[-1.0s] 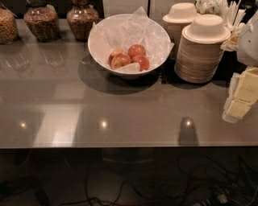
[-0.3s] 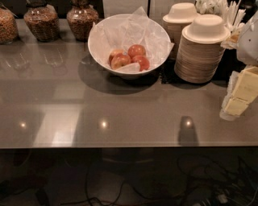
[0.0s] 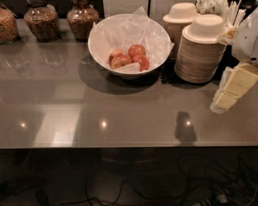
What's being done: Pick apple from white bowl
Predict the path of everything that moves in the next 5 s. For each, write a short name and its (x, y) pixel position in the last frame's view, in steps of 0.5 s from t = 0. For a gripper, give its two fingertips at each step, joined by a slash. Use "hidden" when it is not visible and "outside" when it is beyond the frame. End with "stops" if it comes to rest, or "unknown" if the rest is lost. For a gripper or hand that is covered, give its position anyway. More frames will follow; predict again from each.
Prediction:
robot gripper with yellow fingers: (216, 111)/(219, 40) (197, 96)/(208, 28) (173, 78)/(185, 19) (154, 70)/(167, 16) (129, 62)/(144, 13) (128, 62)/(144, 15) (125, 59)/(139, 21) (122, 56)/(134, 28) (121, 58)/(130, 35) (118, 63)/(126, 41) (115, 65)/(124, 44)

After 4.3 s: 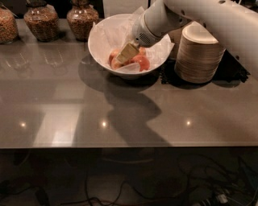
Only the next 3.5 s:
robot gripper with yellow fingers: (119, 62)/(127, 40) (116, 64)/(125, 43) (114, 66)/(123, 46) (113, 68)/(122, 50) (115, 70)/(124, 53) (117, 71)/(125, 56) (117, 71)/(125, 56) (117, 69)/(125, 53)

